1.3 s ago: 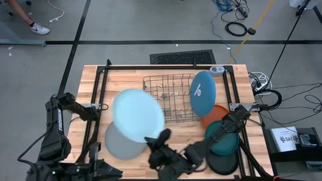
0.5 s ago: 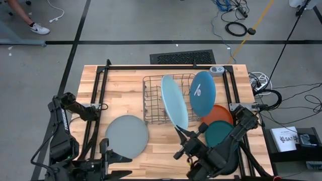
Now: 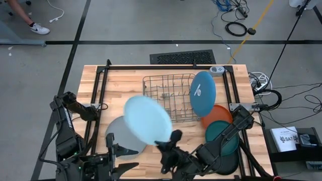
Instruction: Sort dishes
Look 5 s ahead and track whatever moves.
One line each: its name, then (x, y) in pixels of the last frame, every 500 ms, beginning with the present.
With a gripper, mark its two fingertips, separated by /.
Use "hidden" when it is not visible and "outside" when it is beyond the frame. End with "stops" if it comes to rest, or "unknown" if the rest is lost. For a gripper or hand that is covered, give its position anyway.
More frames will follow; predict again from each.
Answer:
light blue plate: (148, 120) (159, 109) (171, 98) (182, 87) (186, 89) (189, 92) (193, 94) stops
robot's left gripper: (138, 154)/(138, 164) (138, 157)/(138, 168) (132, 164)/(132, 176) (133, 161)/(133, 172) (141, 154)/(141, 165) (139, 156)/(140, 166) (139, 156)/(140, 166) (139, 156)/(140, 166) (143, 157)/(143, 167) (158, 151)/(158, 160) (158, 149)/(158, 159)
robot's right gripper: (154, 141)/(154, 141) (135, 150)/(135, 149) (136, 124)/(136, 124) (188, 105)/(188, 105) (192, 108)/(192, 108) (193, 107)/(193, 107) (195, 106)/(196, 106) (193, 107)/(197, 105) (194, 106)/(196, 104) stops

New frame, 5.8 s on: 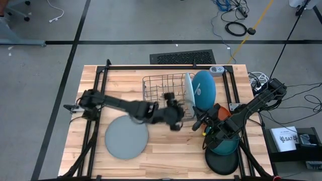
light blue plate: (190, 95) (190, 96) (192, 97) (195, 100) (197, 98) (195, 102) (193, 102) (195, 102) (200, 102) stops
dark blue plate: (203, 93) (203, 93) (203, 95) (204, 99) stops
robot's left gripper: (184, 103)/(185, 110) (190, 92)/(192, 99) (191, 90)/(193, 96) (192, 93)/(194, 100) (192, 95)/(194, 101) (189, 97)/(191, 104) (190, 95)/(191, 102) (191, 96)/(193, 102) (197, 100)/(198, 107) (191, 102)/(192, 109) (157, 125)/(157, 132)
robot's right gripper: (193, 106)/(194, 106) (192, 108)/(193, 108) (193, 111)/(196, 106) (195, 107)/(200, 101) (196, 106)/(201, 100) (194, 111)/(201, 101) (194, 112)/(201, 102) (193, 111)/(199, 100) (195, 105)/(203, 95) (197, 110)/(205, 99) (198, 113)/(206, 102)

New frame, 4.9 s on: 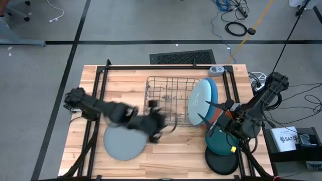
grey plate: (125, 138) (125, 138) (125, 138) (128, 137) (130, 136) (136, 133) (146, 126) (173, 139) (194, 147) (201, 149) (208, 149)
robot's left gripper: (168, 116)/(168, 124) (135, 149)/(135, 156) (133, 153)/(132, 160) (132, 150)/(131, 155) (125, 153)/(125, 153) (124, 153)/(124, 153) (128, 154)/(128, 154) (134, 174)/(134, 174) (160, 175)/(160, 175) (162, 175)/(162, 175) (170, 171)/(170, 171)
robot's right gripper: (198, 113)/(206, 102) (198, 113)/(206, 101) (198, 113)/(206, 101) (198, 113)/(206, 101) (198, 113)/(206, 101) (198, 113)/(205, 102) (197, 117)/(203, 104) (204, 140)/(202, 123) (214, 151)/(209, 132) (222, 156)/(215, 138) (220, 150)/(218, 147)

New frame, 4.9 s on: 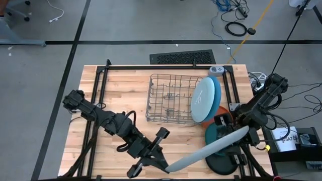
grey plate: (207, 149) (210, 150) (197, 132) (183, 114) (169, 100) (167, 100) (170, 105) (177, 117) (199, 95) (230, 50) (262, 5)
robot's left gripper: (170, 172)/(170, 172) (169, 160)/(165, 168) (145, 140)/(144, 156) (150, 123)/(152, 134) (154, 107)/(158, 118) (147, 103)/(150, 110) (142, 95)/(146, 102) (142, 92)/(146, 99) (155, 113)/(155, 120) (153, 123)/(153, 128) (148, 118)/(148, 123)
robot's right gripper: (220, 152)/(217, 144) (217, 148)/(216, 147) (202, 125)/(202, 124) (195, 109)/(195, 108) (176, 115)/(176, 114) (174, 115)/(175, 115) (175, 120)/(175, 120) (178, 138)/(178, 138) (186, 134)/(186, 133) (195, 91)/(196, 91) (250, 25)/(251, 25)

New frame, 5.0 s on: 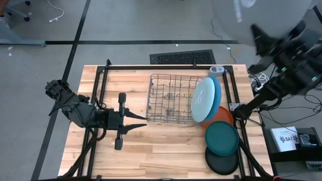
grey plate: (262, 5) (272, 3) (276, 14) (273, 43) (270, 72) (242, 78) (208, 78) (174, 78) (172, 79) (177, 80) (182, 80)
robot's left gripper: (148, 118)/(148, 123) (151, 108)/(151, 112) (157, 78)/(158, 82) (159, 69)/(160, 73) (162, 72)/(163, 76) (162, 73)/(163, 77) (156, 76)/(157, 81) (131, 44)/(135, 47) (124, 28)/(127, 31) (113, 20)/(117, 23) (139, 56)/(141, 60)
robot's right gripper: (250, 25)/(251, 25) (274, 20)/(274, 19) (270, 18)/(270, 18) (268, 28)/(268, 27) (273, 71)/(273, 70) (219, 127)/(219, 126) (185, 91)/(185, 91) (185, 83)/(185, 82) (182, 97)/(182, 97) (186, 86)/(186, 86) (186, 94)/(186, 94)

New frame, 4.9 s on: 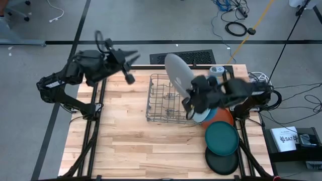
grey plate: (181, 78) (185, 85) (190, 91) (191, 93) (188, 94) (188, 95) (188, 95) (188, 96) (187, 94) stops
robot's left gripper: (138, 50)/(140, 53) (139, 71)/(140, 74) (139, 72)/(140, 76) (139, 72)/(140, 75) (139, 72)/(140, 76) (139, 72)/(140, 76) (139, 72)/(140, 76) (139, 72)/(140, 76) (139, 72)/(140, 76) (139, 72)/(140, 76) (142, 81)/(142, 85)
robot's right gripper: (186, 90)/(186, 90) (189, 105)/(189, 105) (190, 103)/(190, 103) (189, 103)/(189, 103) (186, 105)/(187, 105) stops

